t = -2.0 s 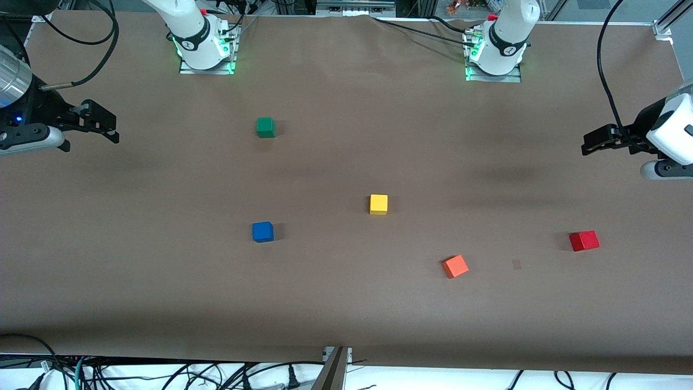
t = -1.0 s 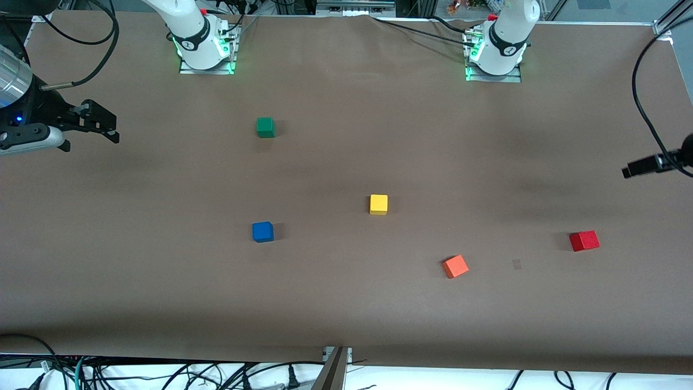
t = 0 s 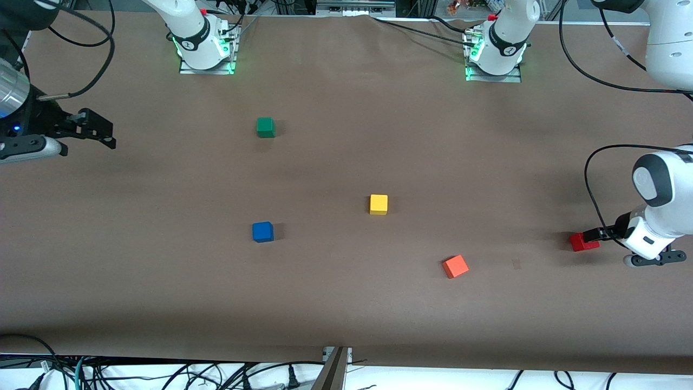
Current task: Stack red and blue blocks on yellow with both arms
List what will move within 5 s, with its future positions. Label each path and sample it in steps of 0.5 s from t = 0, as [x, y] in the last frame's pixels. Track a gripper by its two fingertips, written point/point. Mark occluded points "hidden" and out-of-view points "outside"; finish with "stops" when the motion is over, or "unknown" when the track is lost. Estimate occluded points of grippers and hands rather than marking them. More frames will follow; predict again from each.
red block: [585, 241] [585, 241] [585, 241] [577, 250] [543, 253] [462, 233] [403, 210] [384, 202] stops
blue block: [263, 232] [263, 232] [263, 232] [263, 232] [263, 232] [263, 232] [263, 232] [260, 232] [251, 231] [239, 226] [247, 219]
robot's left gripper: [586, 239]/[616, 236] [578, 240]/[607, 236] [576, 240]/[599, 236] [578, 244]/[595, 241] [537, 249]/[555, 251] [450, 230]/[468, 232] [394, 204]/[412, 207] [376, 195]/[393, 198] stops
robot's right gripper: [69, 152]/[112, 146] [65, 159]/[109, 154] [67, 168]/[111, 163] [98, 180]/[137, 175] [181, 221]/[215, 217] [230, 234]/[260, 231] [242, 237]/[270, 235] [248, 236]/[266, 235] [241, 235]/[259, 234] [224, 229]/[244, 227] [234, 224]/[253, 224]

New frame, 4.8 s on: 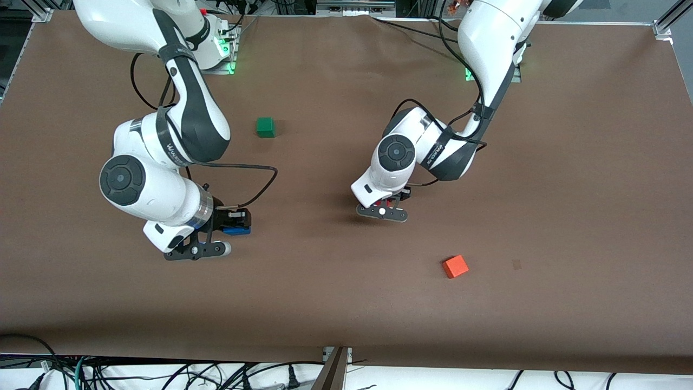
blue block: [236, 223] [263, 214] [288, 212] hidden hidden hidden hidden hidden hidden [381, 190] [381, 190]
robot's left gripper: [372, 195]/[389, 198] [376, 198]/[407, 199] [461, 217]/[499, 210] [542, 207]/[582, 197] [578, 195]/[619, 189] [585, 184]/[629, 181] [600, 158]/[644, 156] [592, 157]/[634, 155] stops
robot's right gripper: [225, 228]/[246, 226] [252, 217]/[272, 218] [288, 211]/[307, 215] [351, 188]/[368, 194] [370, 184]/[387, 190] [371, 188]/[389, 193] [372, 190]/[390, 196] [363, 188]/[392, 198] [329, 186]/[361, 199] [218, 192]/[254, 203] [126, 159]/[163, 163]

